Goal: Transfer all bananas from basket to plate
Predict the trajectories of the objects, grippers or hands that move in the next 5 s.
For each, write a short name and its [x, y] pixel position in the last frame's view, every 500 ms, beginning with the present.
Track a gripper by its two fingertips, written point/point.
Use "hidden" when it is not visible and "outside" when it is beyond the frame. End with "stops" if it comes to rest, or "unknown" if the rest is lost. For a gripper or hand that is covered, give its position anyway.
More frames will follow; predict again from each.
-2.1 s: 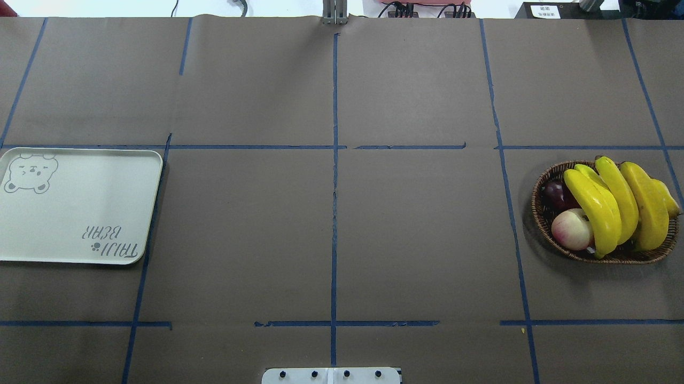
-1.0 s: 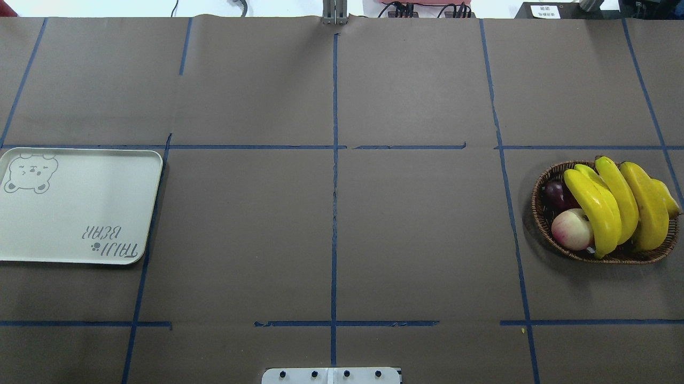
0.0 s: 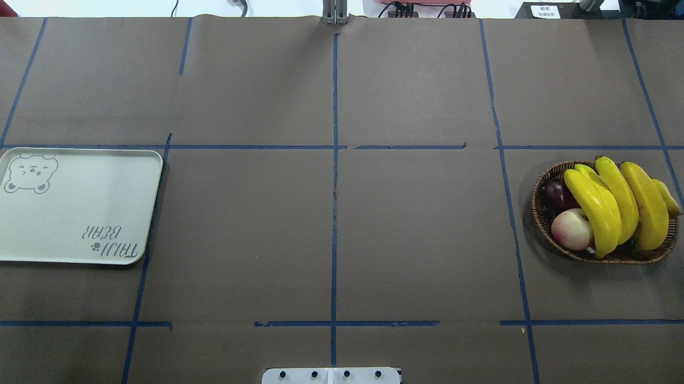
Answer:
yellow banana: [596, 209] [596, 209] [596, 209] [596, 209] [596, 209] [596, 209] [596, 209] [596, 209] [579, 202] [531, 181] [482, 160]
robot's right gripper: outside outside [658, 132]/outside [619, 168]/[664, 161] [593, 209]/[635, 201] [582, 224]/[623, 215] [584, 228]/[623, 219] [586, 227]/[617, 220] [595, 224]/[612, 220] [608, 202]/[626, 200] [514, 165]/[531, 168]

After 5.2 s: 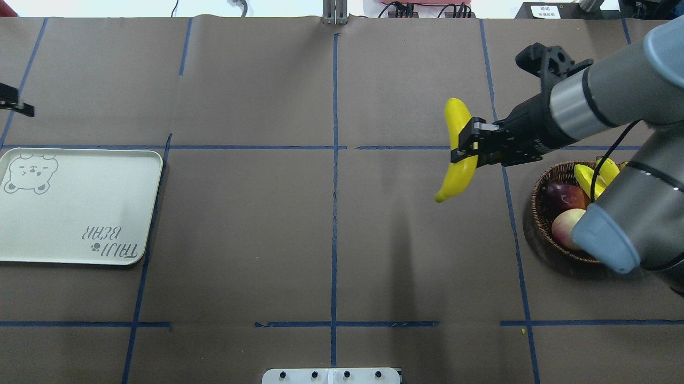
yellow banana: [460, 150] [405, 167] [350, 183] [327, 195] [320, 204] [313, 205] [301, 196] [290, 188] [238, 183] [115, 183] [53, 188]
robot's left gripper: outside/[25, 114] [121, 127]/[148, 100] [225, 134]/[244, 94] [285, 152]/[309, 117] [303, 173]/[331, 146] [317, 189]/[343, 167] [325, 185]/[337, 177] [320, 182]/[331, 174] [260, 152]/[270, 144] [126, 159]/[138, 154] [40, 178]/[53, 174]
robot's right gripper: [455, 159]/[471, 164] [364, 182]/[378, 188] [329, 200]/[343, 206] [321, 211]/[335, 216] [309, 218]/[325, 222] [308, 220]/[324, 224] [308, 221]/[323, 226] [303, 222]/[335, 230] [321, 213]/[357, 224] [384, 181]/[421, 191] [431, 174]/[474, 175]

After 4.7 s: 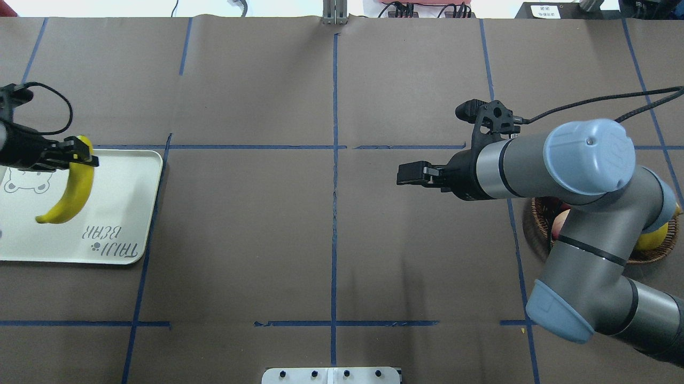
yellow banana: [74, 183] [42, 190] [11, 196] [19, 200] stops
darker yellow banana: [647, 205] [647, 205] [647, 205] [647, 205] [647, 205] [647, 205] [647, 205] [647, 205] [647, 205] [642, 199] [616, 168]
robot's left gripper: [84, 167]/[97, 163] [31, 180]/[45, 177] [18, 184]/[32, 182] [6, 183]/[40, 179] [1, 180]/[40, 174] [2, 174]/[40, 166] [4, 172]/[41, 164] stops
robot's right gripper: [401, 179]/[441, 185] [441, 171]/[484, 172] [473, 166]/[516, 166] [526, 156]/[568, 151] [599, 160]/[640, 150] [652, 178]/outside [652, 207]/outside [645, 222]/[681, 211] [642, 226]/[676, 216] [647, 226]/[661, 222] [677, 217]/outside

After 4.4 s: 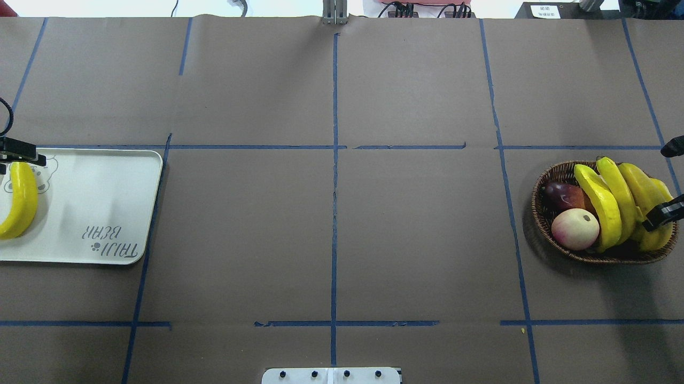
darker yellow banana: [648, 206] [622, 175] [596, 144] [570, 112] [467, 143] [371, 177] [351, 187] [346, 199] [343, 200] [336, 198] [297, 185]
robot's left gripper: [6, 170]/[43, 162] [7, 169]/[44, 161] [10, 166]/[47, 158] [57, 136]/[90, 119] [151, 126]/[175, 97] [238, 134]/[264, 104] [306, 170]/[335, 143] [329, 179]/[360, 152] [342, 178]/[359, 164] [345, 178]/[357, 168] [306, 157]/[318, 148]
robot's right gripper: [646, 227]/[661, 222] [665, 221]/[681, 216] outside [566, 133]/[583, 133] [424, 160]/[441, 164] [355, 205]/[372, 206] [338, 213]/[356, 213] [333, 220]/[350, 220] [332, 220]/[349, 220] [324, 217]/[356, 217] [335, 206]/[377, 208]

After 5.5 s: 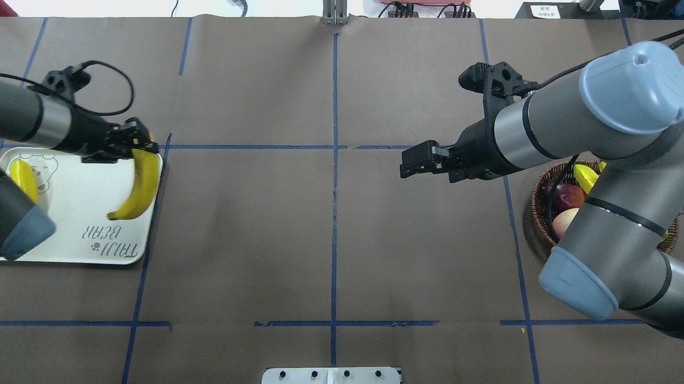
darker yellow banana: [141, 181] [61, 202] [50, 205] stops
robot's left gripper: [146, 156]/[158, 150] [60, 181]/[74, 178] [45, 186]/[60, 183] [33, 185]/[74, 177] [55, 178]/[96, 168] [85, 168]/[127, 156] [109, 173]/[150, 160] [116, 172]/[157, 159] [119, 171]/[160, 158] [121, 174]/[162, 162] [128, 175]/[169, 163]
robot's right gripper: [404, 172]/[449, 176] [458, 155]/[504, 149] [473, 151]/[518, 143] [486, 149]/[531, 142] [543, 171]/[587, 161] [586, 199]/[631, 189] [600, 207]/[648, 201] [592, 197]/[639, 201] [595, 199]/[638, 204] [592, 204]/[635, 210] [592, 210]/[628, 214]

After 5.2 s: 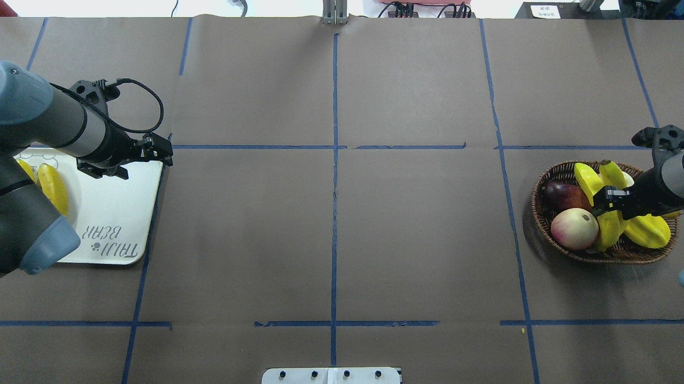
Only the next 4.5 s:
long bright yellow banana: [603, 206] [603, 206] [604, 205] [623, 199] [600, 168] [496, 143] [396, 151] [334, 194] [326, 202] [326, 202]
robot's left gripper: [129, 174]/[169, 163] [129, 174]/[169, 163] [129, 175]/[170, 163] [130, 175]/[170, 163] [134, 173]/[174, 161] [180, 159]/[216, 138] [229, 153]/[258, 121] [273, 156]/[301, 121] [296, 168]/[327, 134] [312, 191]/[343, 161]
robot's right gripper: [594, 212]/[623, 215] [596, 212]/[620, 215] [599, 212]/[615, 213] [621, 209]/[637, 211] [606, 171]/[622, 174] [486, 136]/[501, 141] [381, 166]/[396, 171] [326, 212]/[341, 216] [321, 218]/[336, 221] [321, 218]/[336, 221]

